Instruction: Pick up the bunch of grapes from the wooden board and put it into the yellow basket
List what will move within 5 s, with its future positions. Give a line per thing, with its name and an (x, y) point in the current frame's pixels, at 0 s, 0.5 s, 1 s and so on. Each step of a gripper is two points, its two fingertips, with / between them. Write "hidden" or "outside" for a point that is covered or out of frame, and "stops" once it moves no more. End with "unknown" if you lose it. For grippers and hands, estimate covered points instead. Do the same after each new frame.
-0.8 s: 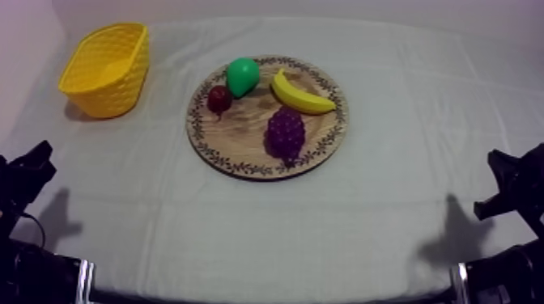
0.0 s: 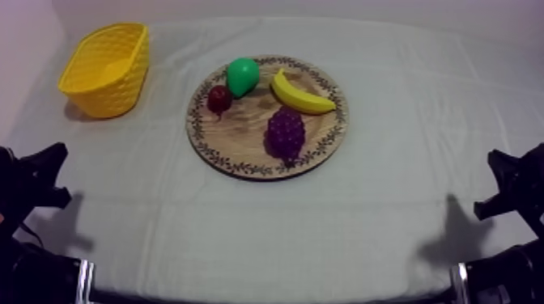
purple bunch of grapes: (286, 136) (286, 136) (286, 136) (286, 136) (286, 136) (286, 136) (286, 136) (286, 136) (287, 127) (288, 115) (289, 104)
robot's left gripper: (64, 154)/(64, 154) (71, 150)/(71, 150) (82, 93)/(82, 93) (156, 68)/(156, 68) (254, 78)/(254, 78) (263, 82)/(296, 87) (254, 86)/(315, 98) (254, 113)/(307, 125) (260, 124)/(309, 137) (264, 127)/(303, 138) (266, 97)/(307, 109)

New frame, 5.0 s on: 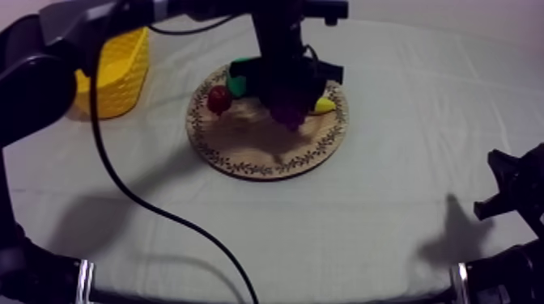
purple bunch of grapes: (289, 104) (250, 67) (211, 30) (147, 15) (100, 21) (95, 41) (99, 68) (114, 72) stops
robot's left gripper: (266, 97)/(307, 109) (254, 50)/(300, 63) (198, 27)/(239, 33) (130, 17)/(167, 17) (83, 25)/(116, 22) (83, 47)/(115, 44) (87, 64)/(124, 59) (73, 54)/(116, 44) (57, 62)/(91, 56) (46, 106)/(69, 105) (49, 155)/(51, 155)

